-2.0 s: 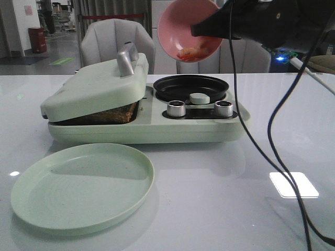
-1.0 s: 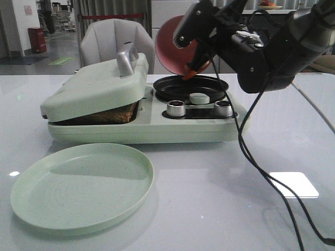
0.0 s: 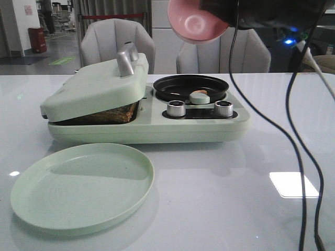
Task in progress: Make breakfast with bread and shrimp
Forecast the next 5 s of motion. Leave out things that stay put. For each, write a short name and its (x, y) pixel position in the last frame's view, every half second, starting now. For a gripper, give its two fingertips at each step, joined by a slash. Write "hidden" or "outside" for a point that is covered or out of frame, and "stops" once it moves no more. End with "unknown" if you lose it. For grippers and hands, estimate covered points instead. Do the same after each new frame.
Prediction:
pink bowl: (199, 14) (247, 14) (300, 58) (301, 113) (298, 121) (297, 124) stops
robot's right gripper: (230, 15)/(238, 16) (286, 8)/(295, 11) outside (334, 114)/outside (320, 115)/outside outside outside outside outside outside outside

